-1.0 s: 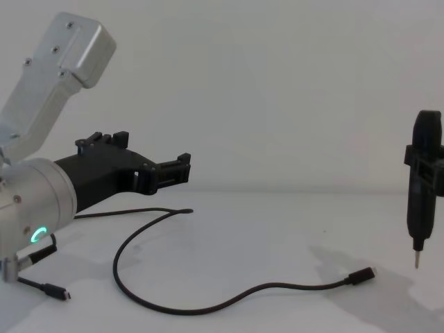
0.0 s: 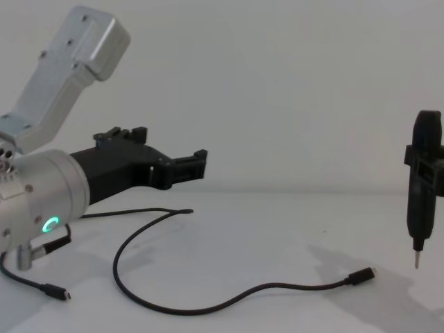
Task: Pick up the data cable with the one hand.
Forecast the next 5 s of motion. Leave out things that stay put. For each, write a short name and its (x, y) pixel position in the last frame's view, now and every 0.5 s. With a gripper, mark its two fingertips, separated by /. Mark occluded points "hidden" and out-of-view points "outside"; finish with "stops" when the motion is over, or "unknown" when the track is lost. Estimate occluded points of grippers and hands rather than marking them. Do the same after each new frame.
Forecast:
left gripper: (202, 157)/(141, 134) (239, 155)/(182, 128) (270, 167)/(222, 137) (276, 202)/(238, 167) (281, 232)/(249, 195) (285, 256)/(252, 218) (288, 276)/(254, 238) (289, 289)/(255, 251) (290, 296)/(256, 259) (289, 298)/(259, 264) (279, 290)/(263, 271)

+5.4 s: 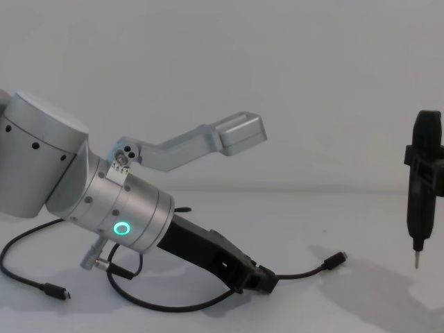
black data cable: (157, 261) (159, 258) (171, 239) (177, 227) (181, 220) stops
black voltage tester pen: (423, 182) (423, 178) (425, 133) (425, 101) (424, 81) stops
left gripper: (271, 283)/(267, 276) (275, 277)/(271, 271) (293, 237)/(290, 230) (301, 217)/(297, 211) (306, 205)/(302, 198) (306, 203)/(303, 196) stops
right gripper: (411, 156)/(434, 153) (411, 153)/(434, 150) (414, 107)/(436, 105) (416, 75)/(438, 76) (417, 56)/(438, 57) (416, 55)/(437, 56) (414, 54)/(435, 55) (414, 55)/(435, 56) stops

